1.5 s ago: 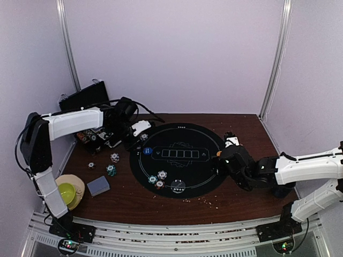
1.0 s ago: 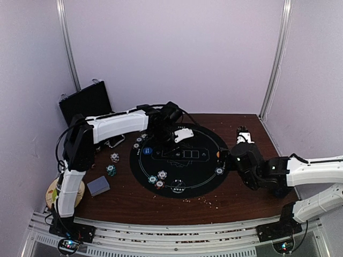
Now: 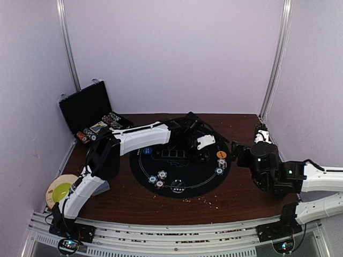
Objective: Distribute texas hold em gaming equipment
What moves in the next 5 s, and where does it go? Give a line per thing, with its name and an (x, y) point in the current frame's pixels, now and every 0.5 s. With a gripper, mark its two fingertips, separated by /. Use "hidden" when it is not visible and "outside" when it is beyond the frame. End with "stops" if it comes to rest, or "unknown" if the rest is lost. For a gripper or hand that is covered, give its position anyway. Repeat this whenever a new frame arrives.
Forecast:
red and white poker chip stack: (203, 159) (206, 160) (210, 161) stops
left gripper: (200, 161)/(206, 157) (204, 163)/(210, 158) (208, 164)/(213, 159) (210, 165)/(215, 160) (210, 165)/(215, 160) (210, 166)/(216, 160) (209, 167)/(215, 159) (202, 165)/(209, 156) (183, 156)/(192, 149) (133, 149)/(144, 142) (99, 149)/(110, 143)
right gripper: (235, 145)/(254, 148) (237, 144)/(255, 148) (238, 143)/(256, 147) (239, 142)/(257, 147) (238, 142)/(256, 147) (238, 143)/(256, 147) (237, 143)/(256, 147) (236, 146)/(254, 149) (231, 152)/(249, 154) (222, 153)/(239, 155) (219, 153)/(235, 154)

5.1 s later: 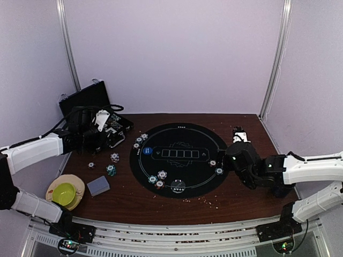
left gripper: (96, 149)/(108, 144) (93, 160)/(106, 154) (90, 173)/(102, 168) (88, 186)/(101, 186) (88, 187)/(101, 190) (89, 186)/(101, 189) (89, 187)/(102, 189) (89, 188)/(102, 191) (89, 190)/(101, 194) (91, 186)/(102, 195) (93, 184)/(102, 195)
right gripper: (220, 152)/(237, 153) (218, 153)/(235, 154) (217, 154)/(234, 154) (216, 154)/(233, 154) (216, 154)/(233, 155) (215, 154)/(232, 155) stops

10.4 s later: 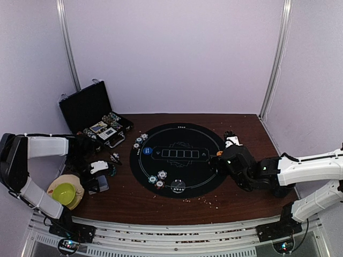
blue-backed card deck: (98, 184) (97, 182) (97, 181) (97, 180) (102, 177) (106, 178) (110, 178) (114, 179) (117, 180) (130, 173) (151, 159)
left gripper: (93, 180)/(99, 192) (93, 178)/(99, 190) (93, 177)/(99, 189) (94, 176)/(100, 188) (98, 172)/(104, 185) (102, 173)/(108, 186) (105, 174)/(111, 187) (109, 176)/(115, 188) (110, 177)/(116, 189) (115, 167)/(120, 179) (126, 147)/(126, 160)
right gripper: (211, 158)/(227, 157) (211, 158)/(227, 157) (210, 159)/(226, 158) (200, 161)/(214, 158) (150, 172)/(156, 161) (138, 174)/(142, 164) (127, 175)/(130, 168) (116, 177)/(119, 171) (118, 178)/(120, 177) (131, 171)/(132, 173) (153, 157)/(153, 159)

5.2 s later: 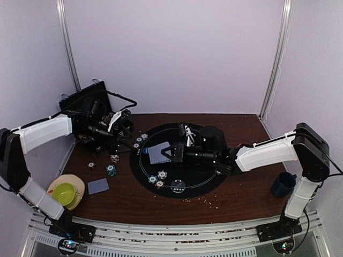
blue-backed card deck: (160, 153) (161, 154) (158, 157) (154, 158) (155, 158) (155, 160) (155, 161) (155, 162) (156, 164) (154, 168) (152, 169)
left gripper: (130, 139)/(129, 152) (134, 141)/(133, 155) (143, 146)/(143, 159) (150, 155)/(148, 168) (151, 161)/(149, 174) (151, 161)/(149, 175) (151, 161)/(150, 174) (152, 161)/(150, 174) (152, 162)/(151, 174) (151, 165)/(150, 177) (149, 165)/(149, 178)
right gripper: (161, 152)/(162, 153) (162, 152)/(163, 154) (160, 154)/(161, 156) (156, 155)/(157, 158) (156, 155)/(157, 157) (158, 157)/(158, 159) (157, 158)/(158, 160) (156, 158)/(157, 158) (155, 159)/(157, 154) (153, 160)/(153, 152) (152, 162)/(151, 152)

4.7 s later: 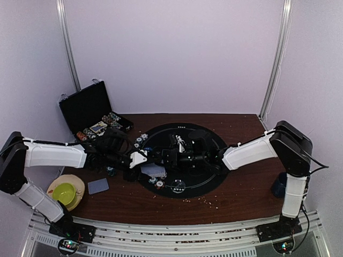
blue-backed card deck: (153, 170) (151, 168) (149, 169) (147, 170) (147, 171) (148, 172) (148, 173) (148, 173) (148, 174) stops
right gripper: (152, 161)/(152, 151) (152, 163)/(151, 153) (151, 167)/(151, 159) (149, 167)/(150, 163) (149, 168)/(150, 165) (150, 169)/(150, 167) (150, 170)/(151, 167) (150, 169)/(151, 167) (150, 170)/(150, 165) (149, 171)/(149, 161) (151, 171)/(150, 158)

